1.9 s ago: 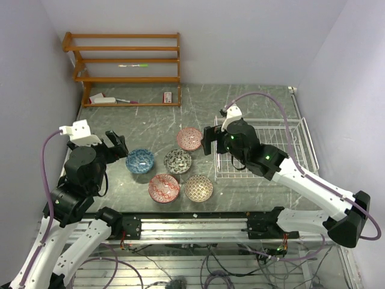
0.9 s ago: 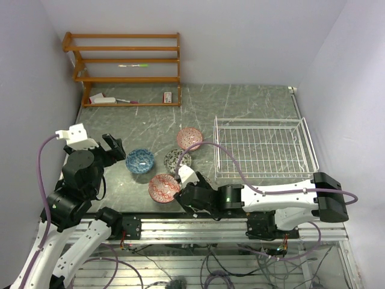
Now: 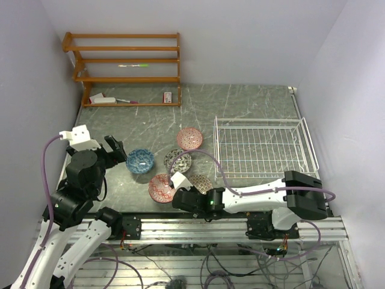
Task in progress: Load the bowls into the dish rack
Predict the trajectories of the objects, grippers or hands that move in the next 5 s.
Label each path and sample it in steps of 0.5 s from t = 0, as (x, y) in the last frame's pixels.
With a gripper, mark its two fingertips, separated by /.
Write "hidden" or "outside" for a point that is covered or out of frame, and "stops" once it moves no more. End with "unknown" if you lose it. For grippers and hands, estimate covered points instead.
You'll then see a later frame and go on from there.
brown lattice-patterned bowl: (199, 188) (196, 180) (203, 152) (227, 130) (234, 132) (233, 139) (233, 140) (234, 144) (238, 148) (240, 150) (242, 151)
robot's left gripper: (97, 148)/(121, 142) (98, 149)/(121, 142) (100, 147)/(123, 141) (99, 144)/(123, 139) (100, 144)/(124, 139) (101, 143)/(125, 138) stops
robot's right gripper: (188, 201)/(191, 197) (185, 198)/(186, 196) (200, 151)/(201, 150) (233, 126)/(234, 126) (235, 129)/(235, 129) (236, 132)/(236, 132) (234, 133)/(234, 134) (237, 134)/(237, 135) (243, 134)/(245, 138) (246, 136)/(249, 141) (250, 134)/(256, 140)

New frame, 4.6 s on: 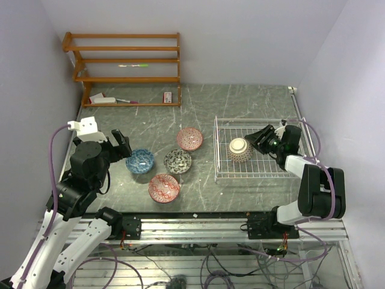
brown lattice-patterned bowl: (240, 150) (243, 151) (244, 151) (250, 154) (257, 158) (259, 160) hidden (284, 157) (285, 157) hidden hidden
robot's left gripper: (103, 142)/(127, 138) (104, 142)/(127, 138) (106, 143)/(129, 139) (104, 143)/(127, 140) (103, 144)/(127, 141) (103, 145)/(127, 141) (104, 145)/(128, 141) (104, 145)/(127, 142) (104, 146)/(128, 143) (109, 143)/(133, 139) (117, 137)/(140, 134)
robot's right gripper: (246, 137)/(250, 142) (252, 132)/(260, 138) (235, 126)/(253, 129) (234, 141)/(255, 140) (255, 146)/(277, 151) (236, 143)/(258, 147) (229, 150)/(250, 154) (250, 156)/(269, 165) (254, 152)/(273, 162) (250, 144)/(269, 153) (265, 145)/(283, 157)

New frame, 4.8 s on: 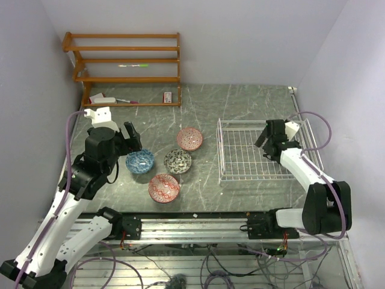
brown lattice-patterned bowl: hidden hidden (293, 158) (294, 160) (297, 164) stops
robot's left gripper: (115, 139)/(138, 135) (117, 139)/(139, 136) (116, 139)/(138, 136) (116, 138)/(139, 135) (118, 140)/(141, 137) (114, 142)/(136, 139) (86, 140)/(110, 133) (81, 147)/(106, 140) (77, 151)/(101, 145) stops
robot's right gripper: (263, 144)/(281, 155) (263, 143)/(281, 155) (267, 129)/(285, 142) (276, 133)/(293, 146) (277, 138)/(294, 153) (248, 122)/(269, 129) (189, 135)/(205, 130) (165, 149)/(180, 143) (159, 165)/(172, 160) (164, 164)/(170, 162) (168, 161)/(169, 161)

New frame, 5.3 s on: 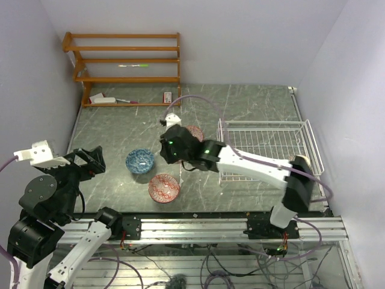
pink bowl with black floral interior: (177, 152) (224, 129) (239, 134) (237, 140) (238, 140) (239, 138) (242, 138) (245, 138) (246, 139) (247, 144) (243, 152)
robot's left gripper: (74, 153)/(99, 146) (78, 150)/(104, 144) (80, 149)/(105, 143) (80, 147)/(106, 141) (80, 146)/(106, 141) (82, 147)/(107, 141) (84, 147)/(109, 142) (84, 147)/(109, 142) stops
robot's right gripper: (162, 153)/(163, 152) (219, 126)/(220, 126) (238, 134)/(239, 135) (236, 133)/(236, 134) (238, 132)/(238, 133) (239, 130)/(240, 131) (245, 127)/(247, 131) (249, 127)/(253, 131) (254, 130)/(257, 134) (256, 136)/(262, 141) (258, 139)/(268, 146)

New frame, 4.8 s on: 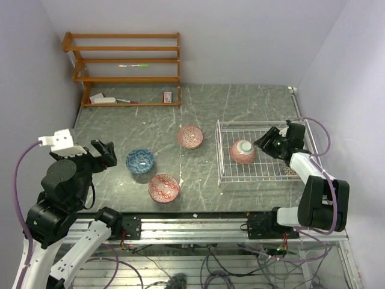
pink bowl with black floral interior: (243, 152) (243, 152) (243, 152) (243, 152) (262, 148) (269, 142) (269, 140) (269, 140) hidden hidden (288, 141)
robot's left gripper: (86, 148)/(111, 142) (90, 146)/(115, 141) (91, 146)/(116, 141) (93, 147)/(117, 142) (92, 147)/(117, 142) (92, 147)/(117, 142) (91, 147)/(116, 142) (98, 146)/(122, 142) (101, 145)/(125, 142) (105, 144)/(129, 141) (106, 144)/(130, 141)
robot's right gripper: (255, 143)/(262, 148) (248, 134)/(262, 138) (228, 139)/(241, 141) (226, 144)/(239, 145) (241, 145)/(256, 148) (258, 141)/(273, 147) (250, 132)/(264, 137) (245, 130)/(259, 135) (258, 133)/(271, 139) (269, 132)/(282, 139) (267, 133)/(281, 140)

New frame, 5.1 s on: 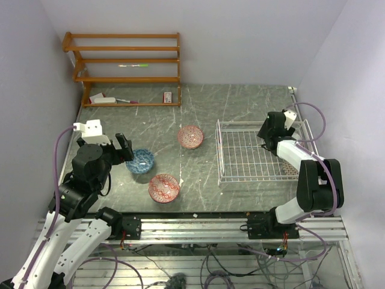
white dotted bowl with red floral interior: (190, 137) (190, 137) (190, 137) (190, 137) (190, 137) hidden (191, 120) (228, 122) (235, 138) stops
robot's left gripper: (106, 144)/(130, 141) (106, 144)/(129, 141) (98, 142)/(122, 137) (90, 145)/(115, 139) (88, 147)/(113, 141) (88, 148)/(113, 142) (87, 148)/(112, 141) (86, 146)/(111, 141) (87, 146)/(112, 140) (89, 144)/(114, 139) (90, 144)/(115, 139)
robot's right gripper: (266, 133)/(280, 140) (241, 127)/(257, 131) (197, 116)/(217, 112) (172, 136)/(188, 129) (177, 148)/(188, 142) (182, 145)/(183, 144) (182, 127)/(183, 127) (225, 122)/(226, 122) (234, 135)/(235, 135) stops

